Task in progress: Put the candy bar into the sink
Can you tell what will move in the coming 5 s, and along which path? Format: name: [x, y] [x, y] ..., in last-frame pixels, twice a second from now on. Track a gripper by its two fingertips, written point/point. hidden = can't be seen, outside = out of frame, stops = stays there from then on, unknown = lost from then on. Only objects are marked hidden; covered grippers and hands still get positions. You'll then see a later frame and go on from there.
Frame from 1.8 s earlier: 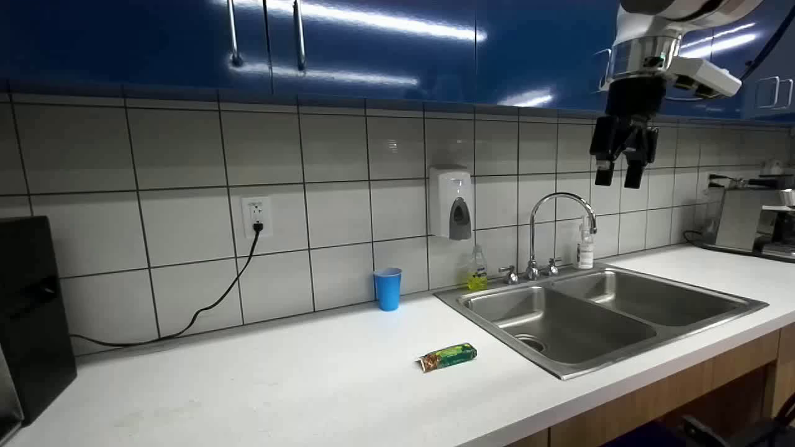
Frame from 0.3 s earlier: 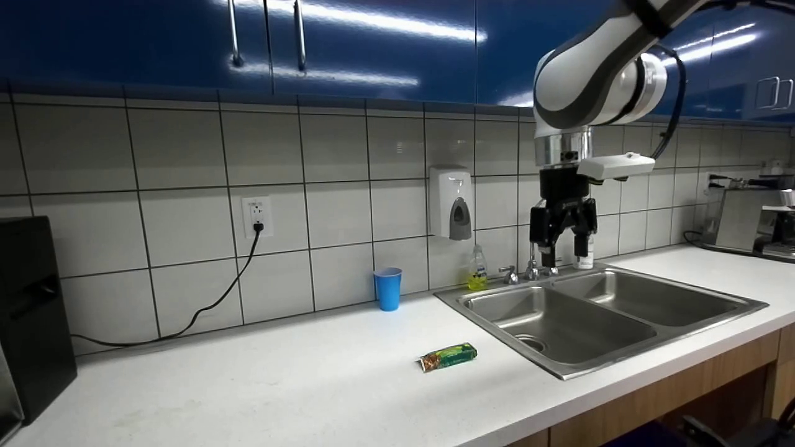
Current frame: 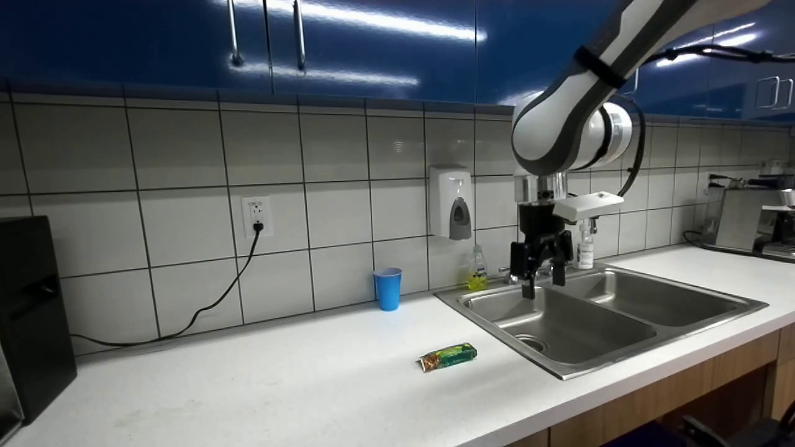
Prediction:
gripper: [556, 284]/[531, 297] [525, 308]/[501, 323] [500, 314]/[479, 330] [500, 314]/[479, 330] [506, 312]/[484, 327] [493, 316]/[469, 331] [481, 327]/[455, 342] [475, 333]/[446, 347] stops

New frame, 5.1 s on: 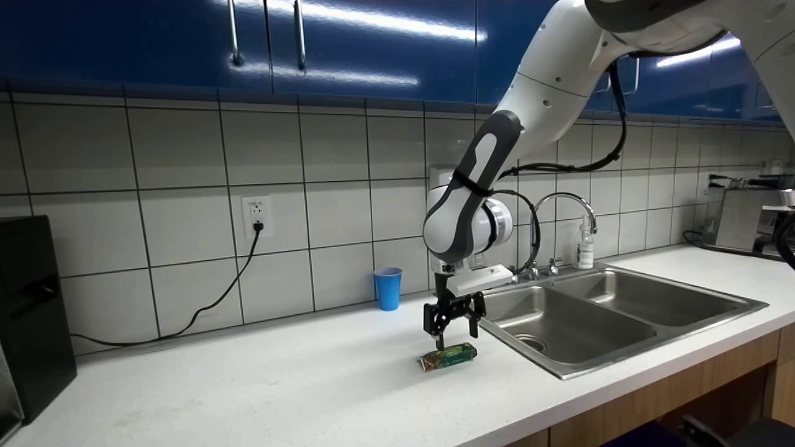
gripper: [472, 336]/[442, 349] [469, 335]/[445, 350] [458, 335]/[447, 353] [454, 337]/[458, 355] [457, 340]/[475, 355] [455, 336]/[476, 351] [452, 336]/[472, 351] [447, 339]/[467, 355] [446, 343]/[466, 359] stops

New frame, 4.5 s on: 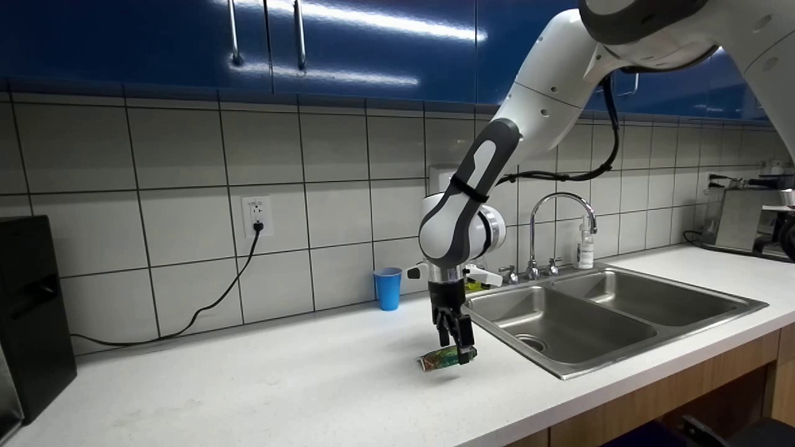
green candy bar: [447, 356] [447, 356] [447, 356] [447, 356] [447, 356] [447, 356] [447, 356] [448, 355] [450, 350] [456, 339] [465, 327]
gripper: [444, 345]/[464, 361] [442, 347]/[461, 363] [441, 348]/[460, 364] [441, 349]/[459, 365] [440, 350]/[459, 366] [440, 351]/[459, 366] [444, 354]/[452, 362] [444, 354]/[452, 361] [446, 349]/[453, 356] [451, 338]/[458, 345] [464, 327]/[465, 334]

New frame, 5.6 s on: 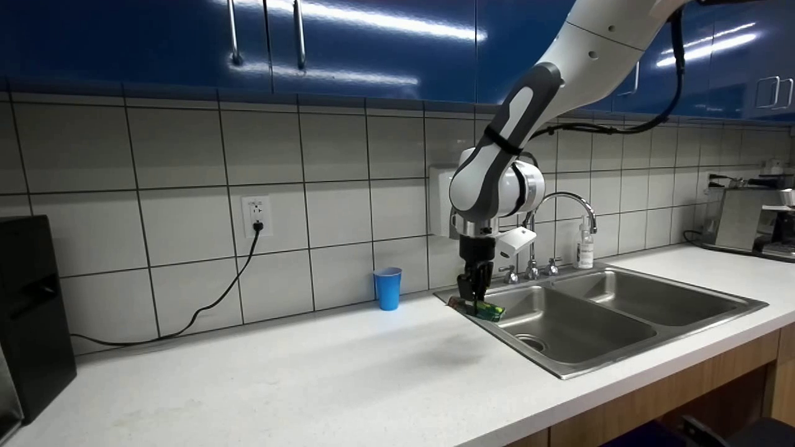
green candy bar: [476, 308] [489, 301] [515, 297] [549, 295] [573, 294] [575, 302] [571, 316] [567, 333] [563, 353] [561, 361] hidden
gripper: [478, 307]/[472, 314] [491, 299]/[481, 305] [518, 294]/[505, 299] [554, 294]/[540, 297] [579, 292]/[565, 294] [581, 300]/[567, 303] [576, 313]/[563, 316] [571, 332]/[558, 335] [568, 351]/[556, 355] [567, 362]/[555, 366] [564, 365]/[552, 369]

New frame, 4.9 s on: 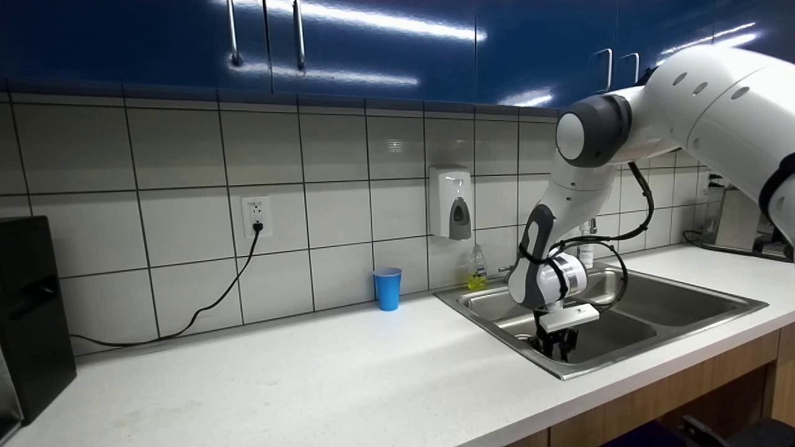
gripper: [565, 365]/[553, 369] [562, 363]/[550, 368] [567, 359]/[542, 368] [563, 345]/[536, 355] [570, 324]/[542, 332] [575, 293]/[546, 302] [570, 285]/[541, 294] [562, 292]/[532, 303] [553, 297]/[525, 310] stops

